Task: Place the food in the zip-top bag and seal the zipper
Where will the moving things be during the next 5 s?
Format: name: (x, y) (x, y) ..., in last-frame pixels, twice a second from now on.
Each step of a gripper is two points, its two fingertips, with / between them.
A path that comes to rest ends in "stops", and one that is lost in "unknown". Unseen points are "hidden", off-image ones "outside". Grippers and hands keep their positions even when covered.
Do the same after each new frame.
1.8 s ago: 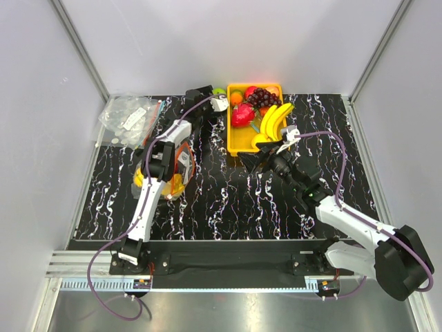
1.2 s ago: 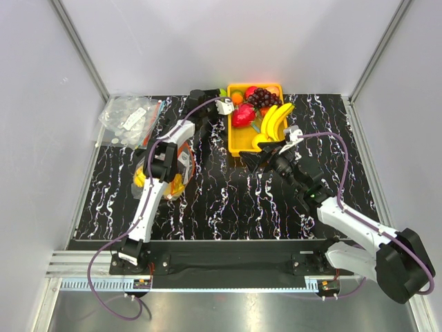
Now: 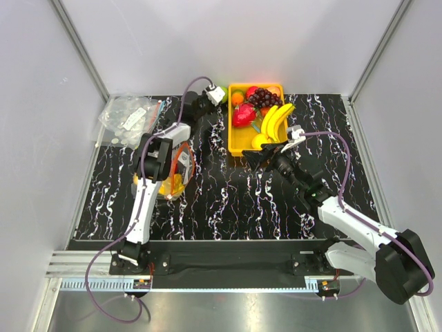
robot's left gripper: (214, 93)/(219, 99) (217, 56)/(219, 57) (220, 91)/(220, 91) (213, 101)/(213, 101) (216, 68)/(216, 68) (218, 83)/(218, 83) (219, 91)/(219, 91) (219, 95)/(219, 95) (212, 91)/(212, 91) (215, 88)/(215, 88) (213, 86)/(213, 86)

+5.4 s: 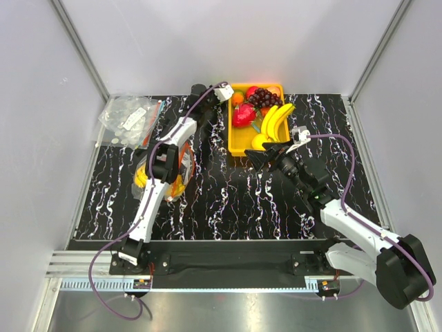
robot's left gripper: (215, 91)/(215, 91) (219, 127)/(219, 127) (205, 80)/(219, 97) (212, 89)/(221, 106) (210, 86)/(216, 103) (204, 92)/(211, 109) (210, 91)/(213, 109) (211, 86)/(213, 103) (214, 86)/(216, 103) (217, 91)/(218, 104) (218, 93)/(219, 106)
robot's right gripper: (246, 150)/(263, 143) (246, 151)/(262, 144) (244, 151)/(260, 146) (244, 151)/(260, 146) (243, 150)/(259, 145) (243, 150)/(259, 146) (243, 151)/(259, 146) (253, 157)/(270, 155) (267, 169)/(286, 167) stops

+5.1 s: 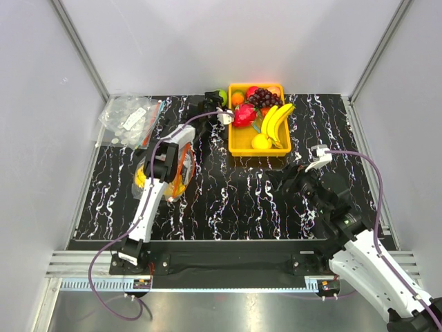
green apple: (219, 98) (216, 106) (220, 125) (217, 130) (226, 146) (228, 181) (230, 197) (233, 204) stops
clear zip-top bag with orange zipper: (164, 173) (165, 176) (165, 189) (166, 193) (166, 193) (164, 189) (164, 186) stops
yellow banana bunch: (159, 181) (160, 183) (159, 194) (157, 196) (157, 196) (156, 193) stops
red apple: (168, 166) (168, 168) (171, 180) (173, 186) (174, 187) hidden (173, 183) stops
robot's left gripper: (218, 94)/(219, 107) (214, 102)/(216, 116) (217, 120)/(221, 134) (210, 123)/(218, 138) (221, 140)/(231, 155) (220, 176)/(229, 192) (225, 190)/(233, 206) (228, 197)/(235, 212) stops
robot's right gripper: (267, 171)/(286, 168) (268, 168)/(287, 165) (268, 163)/(286, 161) (265, 161)/(284, 160) (267, 162)/(287, 163) (254, 166)/(271, 170) (245, 182)/(262, 190) (237, 197)/(255, 204) (229, 205)/(247, 210) (226, 205)/(242, 208) (226, 204)/(241, 208)

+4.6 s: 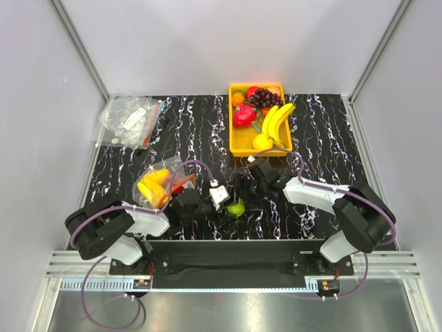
green apple: (235, 206) (235, 206) (232, 206) (215, 203) (203, 197) (201, 198) (200, 195) (202, 189) (202, 187) stops
clear zip-top bag with orange zipper: (164, 185) (164, 185) (164, 187) (166, 192) (166, 192) (169, 192) (175, 192) (181, 193) (184, 193) stops
yellow banana bunch: (155, 191) (155, 191) (155, 192) (157, 197) (158, 197) (161, 198) (168, 199) (174, 200) (177, 201) stops
robot's left gripper: (229, 199)/(236, 214) (228, 195)/(237, 214) (219, 187)/(232, 207) (175, 167)/(202, 171) (156, 186)/(177, 189) (169, 190)/(169, 190) (189, 179)/(189, 179) (196, 180)/(196, 180) stops
robot's right gripper: (226, 205)/(242, 208) (226, 204)/(242, 208) (229, 203)/(244, 207) (204, 203)/(219, 201) (196, 196)/(211, 196) (194, 198)/(209, 199) (194, 191)/(210, 191) (193, 180)/(210, 182) (193, 181)/(212, 184) (212, 183)/(223, 184) (218, 189)/(225, 190)

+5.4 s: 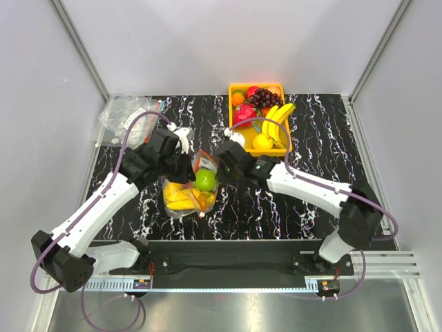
green apple: (205, 180) (211, 175) (207, 172) (208, 183) (212, 180) (213, 178) (210, 178) (209, 178) (210, 178) (214, 180) (218, 181)
clear zip-top bag with orange zipper: (192, 187) (215, 181) (212, 176) (208, 190) (215, 185) (218, 181) (218, 178) (218, 177) (218, 178) (222, 182) (222, 187)
yellow banana bunch: (186, 197) (221, 188) (213, 191) (208, 201) (214, 196) (216, 191) (216, 190) (215, 190) (215, 191) (215, 195) (214, 197)
red apple: (186, 180) hidden hidden hidden (227, 177) (227, 176) (226, 173) (227, 173) (228, 175) (232, 185) (235, 192)
robot's left gripper: (195, 178)/(195, 178) (205, 171)/(205, 171) (201, 165)/(201, 165) (211, 178)/(211, 178) (193, 176)/(212, 182) (200, 198)/(214, 215) (211, 206)/(221, 223) (212, 198)/(220, 208) (217, 200)/(217, 200) (210, 191)/(210, 191) (212, 194)/(212, 194)
robot's right gripper: (217, 177)/(217, 177) (205, 164)/(205, 164) (210, 175)/(210, 175) (216, 192)/(216, 192) (226, 188)/(226, 188) (239, 177)/(239, 177) (238, 175)/(238, 175) (235, 174)/(235, 174) (235, 174)/(235, 174) (245, 183)/(245, 183) (244, 191)/(252, 189)

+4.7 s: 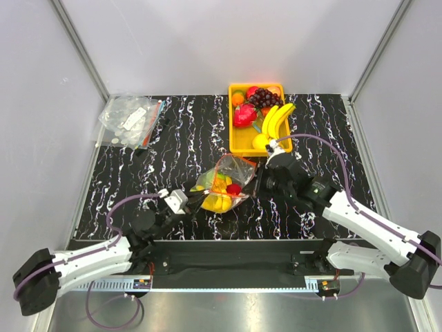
green apple: (215, 181) (219, 181) (217, 185) (216, 187) hidden hidden hidden hidden (208, 180) stops
clear zip-top bag with orange zipper: (224, 184) (222, 189) (221, 189) (222, 190) (222, 191) (221, 191) (220, 191) (216, 190) (210, 188) (207, 185) (209, 184)
yellow banana bunch: (214, 197) (214, 196) (214, 197) (214, 198) (214, 199) (214, 198) (211, 197) (207, 194) (202, 190) (198, 186) (201, 185)
red apple: (233, 190) (235, 193) (236, 192) (235, 192) (235, 192) (235, 192) (233, 192) (229, 196) (223, 200) stops
robot's left gripper: (210, 190)/(210, 190) (210, 194)/(210, 194) (207, 190)/(207, 190) (206, 191)/(206, 191) (204, 192)/(204, 192) (204, 191)/(204, 191) (200, 189)/(200, 189) (192, 185)/(192, 185) (179, 173)/(179, 173) (171, 162)/(171, 162) (182, 155)/(182, 155)
robot's right gripper: (243, 190)/(243, 190) (243, 186)/(251, 182) (212, 188)/(216, 175) (207, 196)/(205, 183) (199, 196)/(198, 186) (197, 192)/(197, 190) (199, 191)/(199, 189) (211, 190)/(211, 189) (224, 188)/(224, 187) (240, 193)/(240, 192) (254, 178)/(255, 177)

